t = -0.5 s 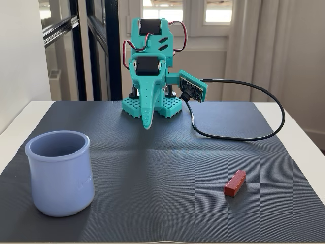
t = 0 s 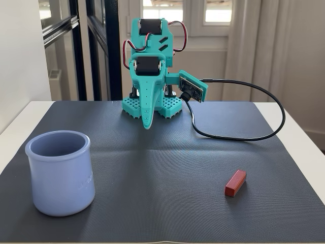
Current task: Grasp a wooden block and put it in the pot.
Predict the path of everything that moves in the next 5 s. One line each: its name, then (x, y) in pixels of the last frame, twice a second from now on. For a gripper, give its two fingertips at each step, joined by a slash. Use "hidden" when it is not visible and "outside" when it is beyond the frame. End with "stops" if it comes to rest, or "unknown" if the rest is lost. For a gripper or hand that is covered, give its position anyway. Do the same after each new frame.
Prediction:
gripper: (147, 127)/(147, 126) (147, 127)/(147, 126) (168, 111)/(168, 111) (228, 116)/(227, 116) (272, 153)/(258, 156) (251, 169)/(237, 170) (246, 172)/(228, 172) (255, 181)/(237, 181) (250, 185)/(232, 184) (241, 185)/(232, 185) (240, 185)/(233, 185)

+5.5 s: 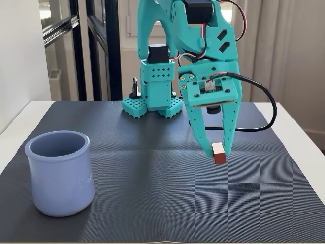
red wooden block: (219, 152) (165, 122) (102, 121) (71, 119) hidden hidden hidden hidden hidden hidden hidden
gripper: (224, 152)/(216, 154) (165, 125)/(156, 125) (95, 123)/(86, 121) (66, 122)/(58, 119) (65, 123)/(44, 117) (84, 91)/(84, 91) (122, 71)/(122, 71) (144, 96)/(144, 96) (153, 118)/(152, 118) (152, 126)/(152, 126) (152, 126)/(152, 126)

